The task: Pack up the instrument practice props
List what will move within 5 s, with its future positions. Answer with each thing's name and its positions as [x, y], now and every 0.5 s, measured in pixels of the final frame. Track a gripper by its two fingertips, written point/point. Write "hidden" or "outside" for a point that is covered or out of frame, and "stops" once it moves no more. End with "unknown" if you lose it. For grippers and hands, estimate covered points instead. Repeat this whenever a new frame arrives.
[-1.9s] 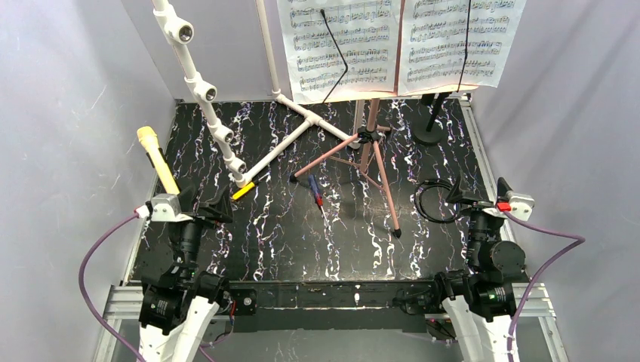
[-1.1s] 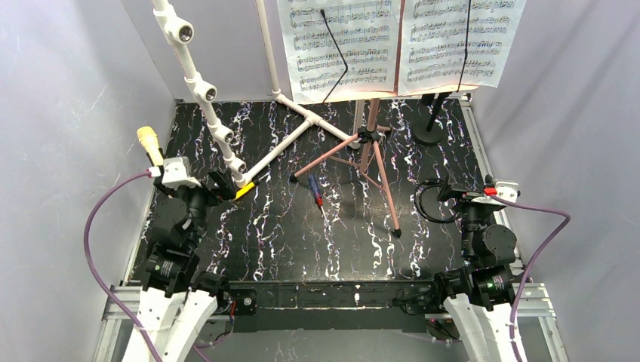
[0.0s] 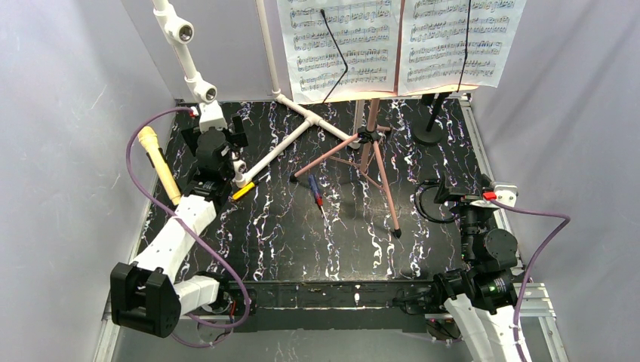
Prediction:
white PVC pipe frame: [240, 107] [231, 105] [224, 103] stops
robot's left gripper: [200, 132]/[231, 123] [181, 133]/[211, 119] [177, 122]/[205, 109] [177, 121]/[205, 108] [177, 131]/[209, 119] [234, 139]/[263, 146] [248, 144]/[275, 155] [260, 147]/[284, 162] [258, 136]/[282, 153] [257, 112]/[280, 129] [271, 88]/[290, 94]
robot's right gripper: [446, 171]/[482, 174] [445, 171]/[481, 174] [442, 171]/[478, 173] [426, 172]/[461, 168] [396, 174]/[424, 163] [374, 165]/[394, 156] [369, 159]/[374, 156] [373, 161]/[377, 159] [374, 159]/[378, 156] [378, 167]/[396, 156] [385, 166]/[406, 145]

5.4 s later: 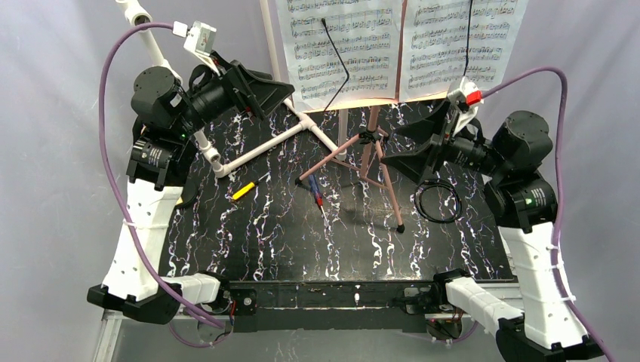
sheet music page: [340, 53] [340, 53] [340, 53] [340, 53] [340, 53] [340, 53] [340, 53] [340, 53] [338, 54] [333, 54] [320, 57]
robot's left gripper: [273, 77]/[291, 84] [281, 72]/[298, 75] [278, 59]/[293, 63] [284, 55]/[298, 57] [285, 54]/[298, 56] [286, 53]/[295, 55] [288, 55]/[295, 57] [290, 53]/[296, 56] [294, 53]/[296, 54] [294, 54]/[294, 54] [279, 60]/[279, 60]
robot's right gripper: [383, 156]/[396, 130] [378, 100]/[390, 82] [346, 71]/[357, 57] [336, 65]/[349, 54] [326, 67]/[332, 62] [325, 67]/[330, 63] [324, 67]/[329, 63] [324, 66]/[329, 62] [324, 62]/[329, 57] [327, 57]/[327, 57] [330, 57]/[330, 57]

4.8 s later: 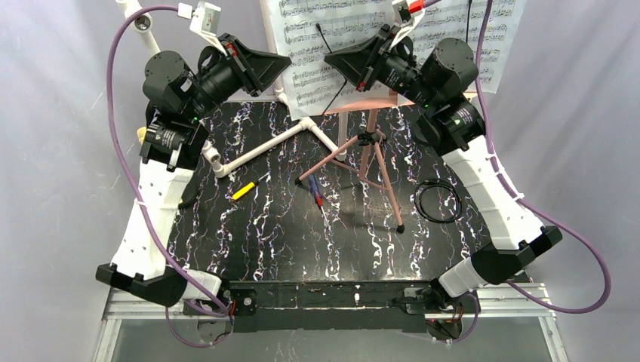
sheet music page: [331, 55] [303, 60] [268, 66] [240, 70] [244, 112] [254, 153] [281, 201] [285, 228] [281, 233] stops
robot's left gripper: [288, 57]/[288, 57] [263, 72]/[263, 72] [236, 90]/[236, 90] [206, 97]/[206, 97] [196, 118]/[196, 118] [215, 157]/[215, 157] [266, 200]/[266, 200] [267, 226]/[267, 226] [254, 230]/[254, 230] [245, 231]/[245, 231] [245, 238]/[245, 238]
robot's right gripper: [328, 57]/[328, 57] [331, 57]/[331, 57] [332, 57]/[332, 57] [332, 57]/[332, 57] [330, 60]/[338, 54] [335, 76]/[352, 56] [353, 103]/[376, 73] [364, 125]/[391, 97] [381, 137]/[412, 111] [385, 139]/[417, 114] [388, 139]/[421, 114]

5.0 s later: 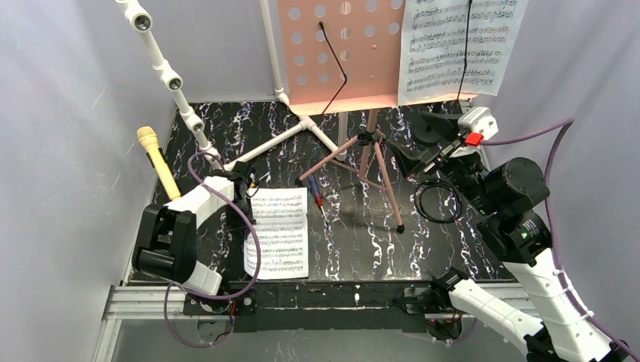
yellow-handled screwdriver: [249, 187] [249, 186] hidden [247, 187] [245, 184] [243, 177] [242, 173] [242, 173] [242, 173] hidden hidden
robot's left gripper: [245, 238]/[245, 238] [235, 235]/[251, 230] [242, 207]/[261, 201] [245, 199]/[264, 192] [243, 190]/[263, 184] [245, 174]/[270, 168] [236, 153]/[265, 148] [242, 122]/[268, 128] [309, 93]/[332, 104] [362, 82]/[393, 96] [376, 82]/[405, 93]
robot's right gripper: [388, 139]/[420, 114] [388, 139]/[421, 115] [389, 140]/[422, 116] [393, 140]/[427, 118] [396, 140]/[431, 118] [399, 140]/[434, 118] [416, 116]/[457, 101] [430, 83]/[476, 75] [449, 63]/[498, 55] [451, 61]/[490, 53] [459, 59]/[491, 53]

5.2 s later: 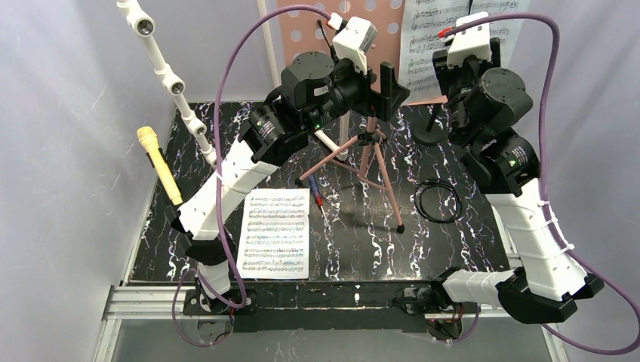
sheet music page: [459, 48] [459, 48] [459, 48] [459, 47] [458, 46] [436, 43] [397, 71] [350, 123] [302, 166] [261, 199] [294, 235]
robot's left gripper: [377, 77]/[406, 88] [394, 77]/[416, 84] [408, 77]/[411, 78] [409, 75]/[409, 75] [404, 72]/[404, 72] [386, 62]/[386, 62] [362, 62]/[362, 62] [311, 68]/[311, 68] [272, 94]/[272, 94] [258, 143]/[258, 143] [282, 193]/[282, 193]
robot's right gripper: [457, 60]/[484, 55] [460, 58]/[475, 56] [464, 58]/[466, 57] [465, 60]/[468, 59] [466, 63]/[469, 63] [465, 62]/[468, 61] [465, 61]/[468, 60] [461, 60]/[467, 60] [451, 65]/[479, 62] [447, 83]/[497, 76] [444, 100]/[493, 92]

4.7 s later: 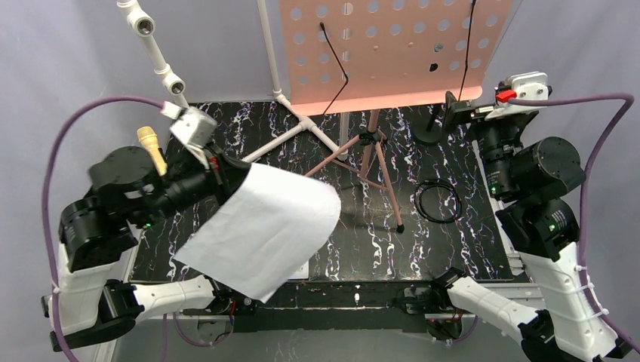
sheet music page: [264, 231] [322, 238] [290, 198] [280, 196] [277, 210] [275, 225] [276, 230] stops
robot's left gripper: [268, 169]/[268, 169] [282, 207]/[282, 207] [266, 216]/[266, 216] [268, 216]/[268, 216] [263, 236]/[263, 236] [256, 240]/[256, 240] [270, 245]/[270, 245] [264, 247]/[264, 247] [256, 246]/[256, 246] [264, 253]/[264, 253] [257, 243]/[257, 243]
robot's right gripper: [447, 92]/[497, 84] [434, 108]/[480, 96] [395, 137]/[430, 115] [378, 164]/[405, 139] [376, 172]/[401, 147] [365, 183]/[386, 156] [350, 196]/[365, 171] [348, 197]/[363, 171] stops

